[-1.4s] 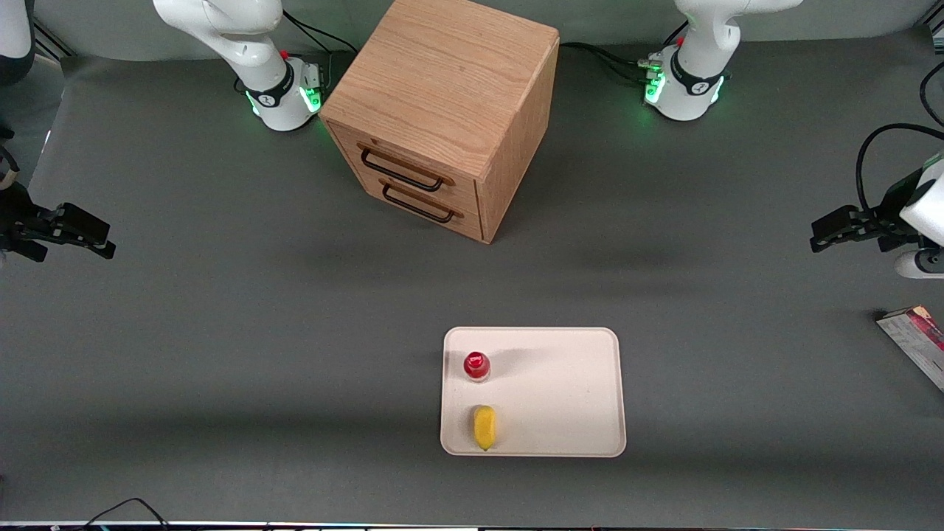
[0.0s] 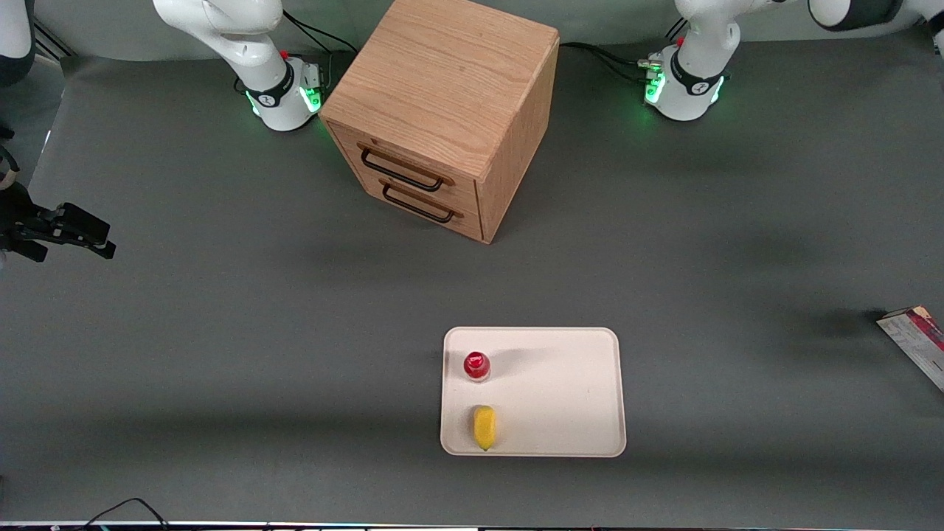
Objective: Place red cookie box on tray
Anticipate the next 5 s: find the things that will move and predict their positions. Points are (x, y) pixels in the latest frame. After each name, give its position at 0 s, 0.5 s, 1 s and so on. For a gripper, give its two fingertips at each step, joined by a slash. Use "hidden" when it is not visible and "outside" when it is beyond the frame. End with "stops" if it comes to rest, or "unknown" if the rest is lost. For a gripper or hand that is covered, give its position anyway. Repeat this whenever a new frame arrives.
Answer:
red cookie box: (931, 355) (931, 355) (931, 355) (933, 360) (912, 377) (822, 377) (732, 376) (627, 382) (603, 388) stops
gripper: outside outside (934, 377)/outside outside (927, 387)/(930, 386) (889, 390)/(892, 390) (728, 385)/(731, 384) (619, 390)/(622, 390) (599, 393)/(601, 393) (591, 402)/(594, 402) (590, 402)/(599, 402)

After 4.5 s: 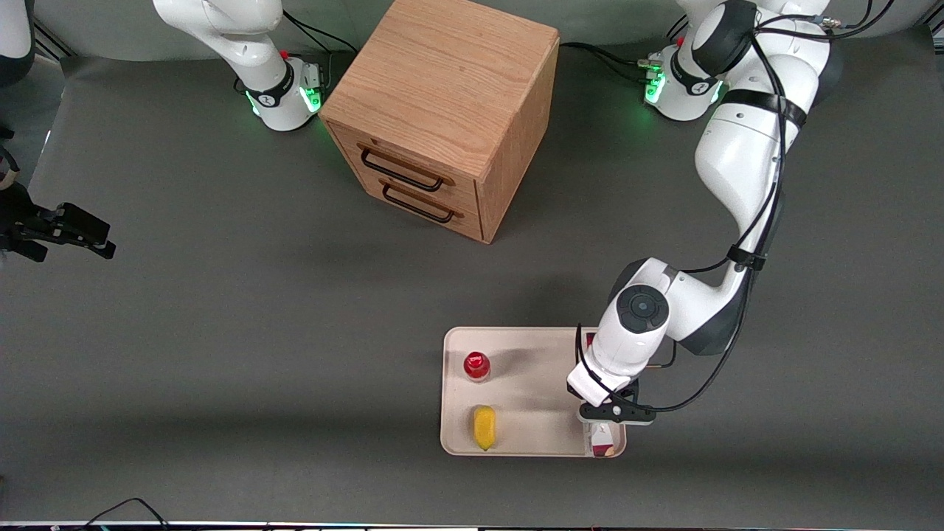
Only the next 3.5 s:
gripper: (591, 402)/(594, 402) (590, 402)/(599, 402) (610, 399)/(653, 397) (664, 376)/(716, 369) (742, 342)/(802, 338) (802, 270)/(869, 263) (809, 237)/(873, 230) (809, 230)/(872, 224)

